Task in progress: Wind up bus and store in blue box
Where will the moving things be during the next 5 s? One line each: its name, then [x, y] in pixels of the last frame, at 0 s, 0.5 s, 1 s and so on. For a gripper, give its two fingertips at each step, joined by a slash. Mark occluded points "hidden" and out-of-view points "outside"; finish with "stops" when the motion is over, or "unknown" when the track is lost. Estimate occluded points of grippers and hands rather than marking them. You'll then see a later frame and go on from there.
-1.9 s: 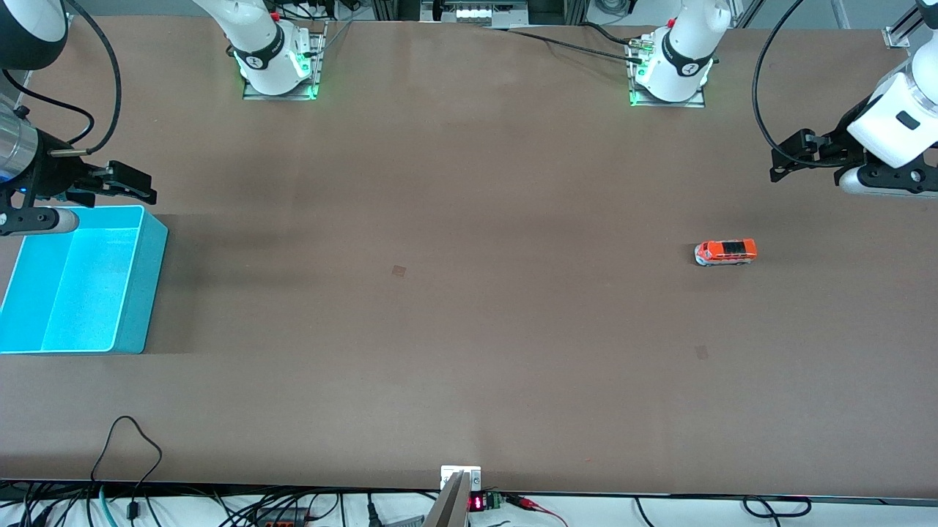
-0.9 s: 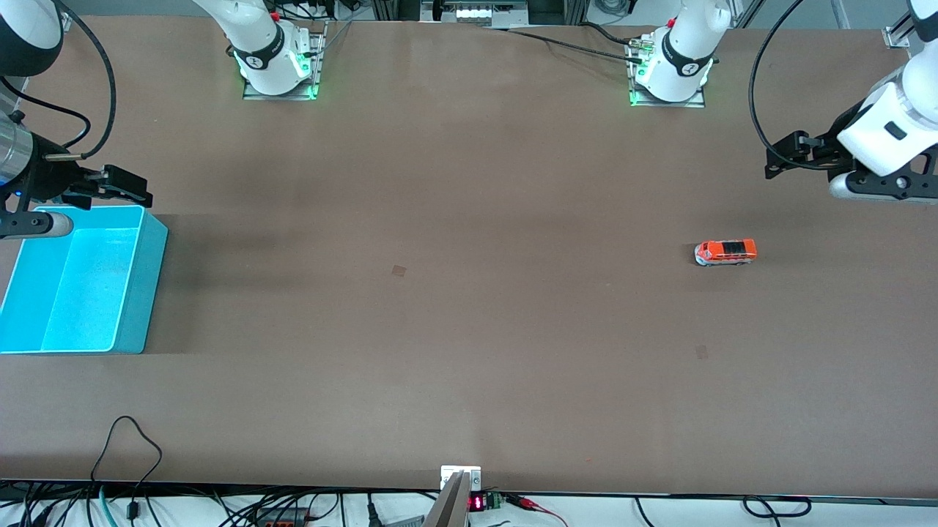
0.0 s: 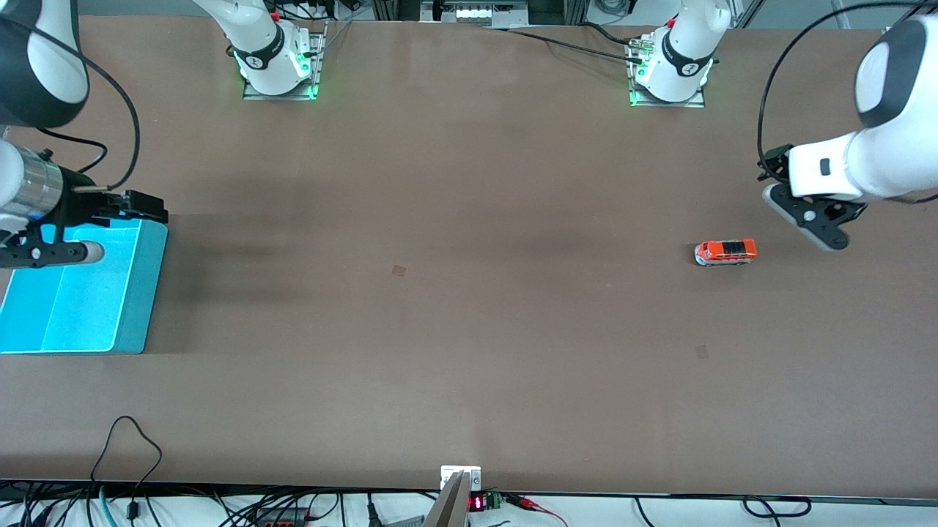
orange toy bus: [725, 252] [725, 252] [725, 252] [725, 252] [725, 251] [724, 250] [750, 252] [780, 254] [793, 255] [776, 255] [726, 255]
robot's left gripper: [764, 177]/[804, 210] [757, 216]/[779, 254] [736, 221]/[748, 258] [720, 229]/[730, 264] [721, 232]/[729, 260] [722, 238]/[727, 257] [735, 240]/[739, 259] [784, 244]/[789, 263] [792, 245]/[797, 263] [789, 242]/[795, 267] [796, 232]/[805, 268]
robot's right gripper: [108, 218]/[160, 214] [113, 223]/[164, 220] [132, 211]/[180, 206] [147, 209]/[194, 202] [150, 215]/[195, 208] [130, 219]/[176, 208] [121, 226]/[166, 207] [138, 249]/[175, 219] [155, 258]/[183, 222] [167, 263]/[190, 224] [168, 263]/[191, 224]

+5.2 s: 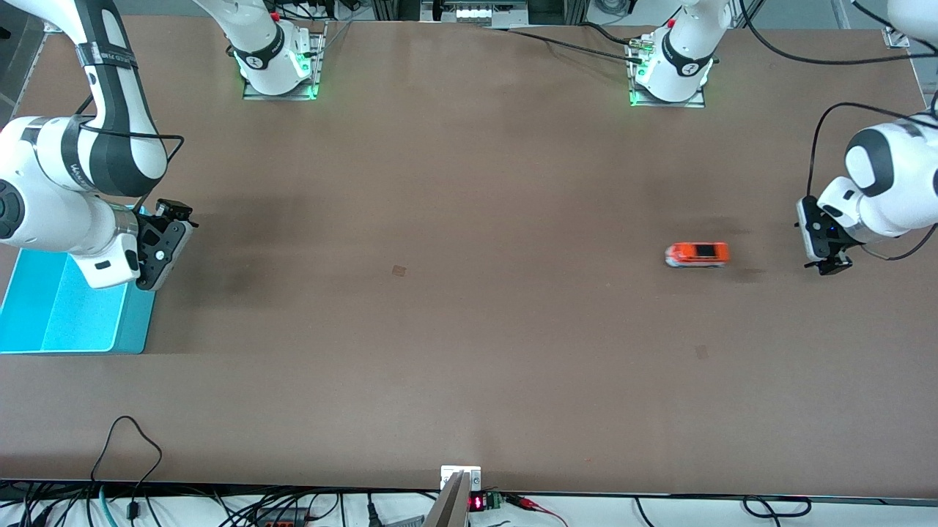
orange toy bus: [698, 255] [575, 255] [439, 255] [303, 255] [219, 256] [191, 256] stops
robot's left gripper: [799, 226]/[808, 263] [819, 203]/[832, 244] [823, 177]/[848, 217] [809, 163]/[845, 197] [802, 159]/[850, 182] [791, 163]/[839, 180] [774, 169]/[827, 183] [775, 185]/[833, 193] [777, 188]/[836, 192] [778, 180]/[837, 184] [780, 176]/[837, 179]
robot's right gripper: [168, 263]/[191, 224] [167, 263]/[190, 224] [164, 262]/[187, 224] [163, 262]/[186, 224] [163, 262]/[186, 224] [150, 254]/[173, 217] [157, 255]/[181, 219] [159, 264]/[175, 226] [165, 274]/[178, 236] [178, 274]/[189, 237] [185, 273]/[197, 238]

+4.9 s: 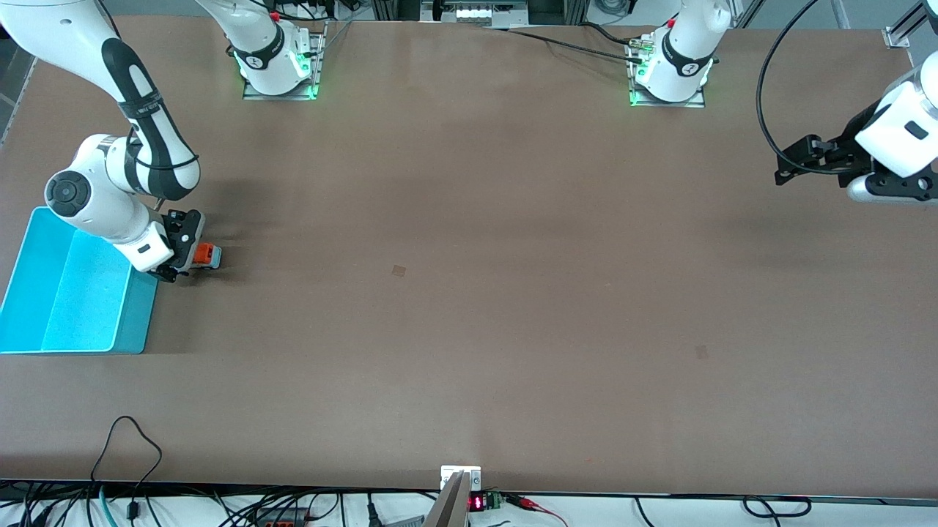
orange toy bus: [191, 256] [189, 258] [186, 261] [136, 263] [97, 263] [86, 256] [92, 251] [101, 249] stops
robot's right gripper: [185, 272]/[197, 237] [189, 269]/[196, 247] [187, 272]/[196, 252] [170, 283]/[187, 264] [69, 267]/[95, 253] [60, 256]/[84, 250] [88, 257]/[109, 255] [93, 253]/[115, 251] [67, 259]/[103, 255] [16, 263]/[62, 254] outside/[47, 222]

